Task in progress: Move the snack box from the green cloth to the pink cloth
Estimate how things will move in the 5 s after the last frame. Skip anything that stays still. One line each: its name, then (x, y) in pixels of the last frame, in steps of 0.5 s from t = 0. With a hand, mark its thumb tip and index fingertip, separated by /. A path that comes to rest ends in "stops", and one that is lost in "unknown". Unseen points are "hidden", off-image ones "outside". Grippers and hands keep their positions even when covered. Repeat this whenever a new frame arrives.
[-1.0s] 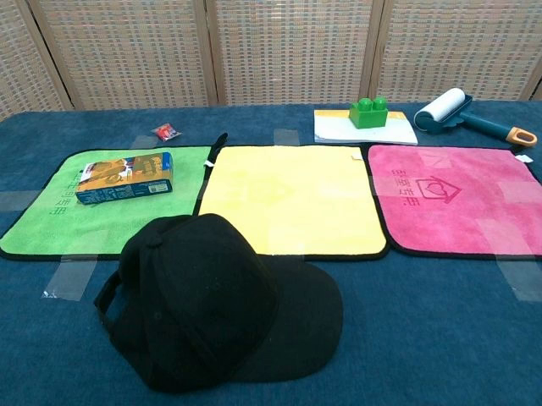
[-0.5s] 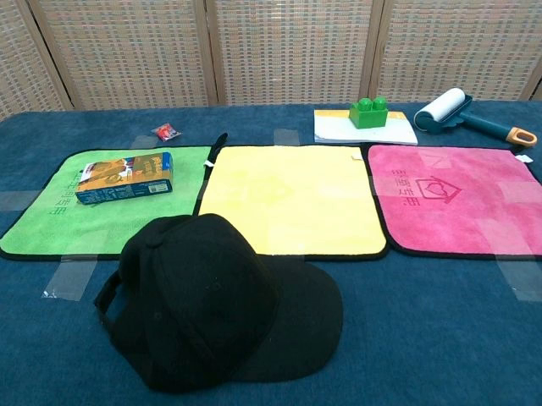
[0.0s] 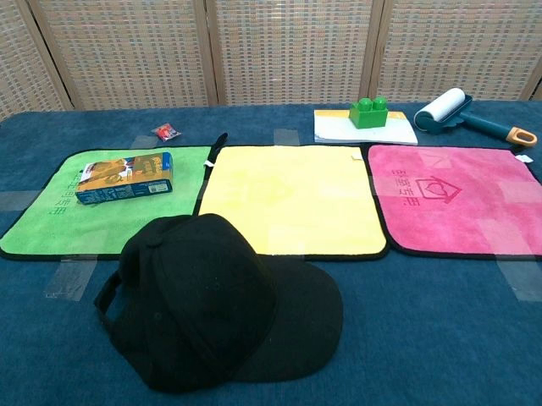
orange and blue snack box: (124, 178) (124, 178) (132, 178) (165, 175) (210, 170) (247, 167) (271, 164) (275, 162) stops
left robot hand: outside (19, 157)/(53, 134) (72, 160)/(99, 143) (107, 156)/(131, 139) (151, 153)/(175, 135) (196, 157)/(219, 139) (237, 159)/(262, 140) (224, 134)/(251, 112) (97, 74)/(123, 36) outside outside
right robot hand: outside outside outside outside outside outside outside outside outside (485, 92)/(431, 71) (339, 86)/(307, 95)

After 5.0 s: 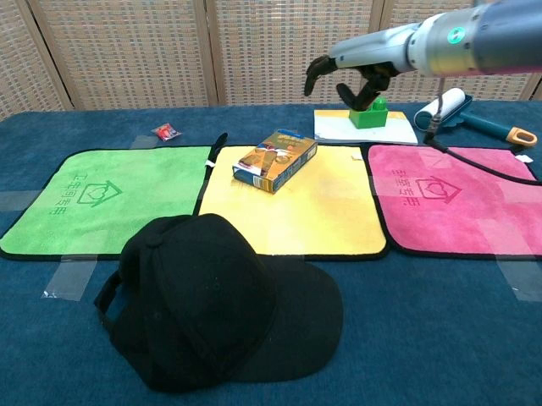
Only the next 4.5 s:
orange and blue snack box: (275, 162) (275, 162) (275, 162) (290, 164) (334, 165) (384, 173) (435, 183) (459, 189) (455, 188) (455, 188)
right robot hand: (339, 86)/(307, 95) (276, 115)/(256, 124) (257, 140)/(243, 151) (267, 145)/(258, 163) (308, 143)/(301, 164) (353, 149)/(346, 173) (398, 154)/(390, 181) (430, 152)/(422, 179) (425, 131)/(395, 138) outside

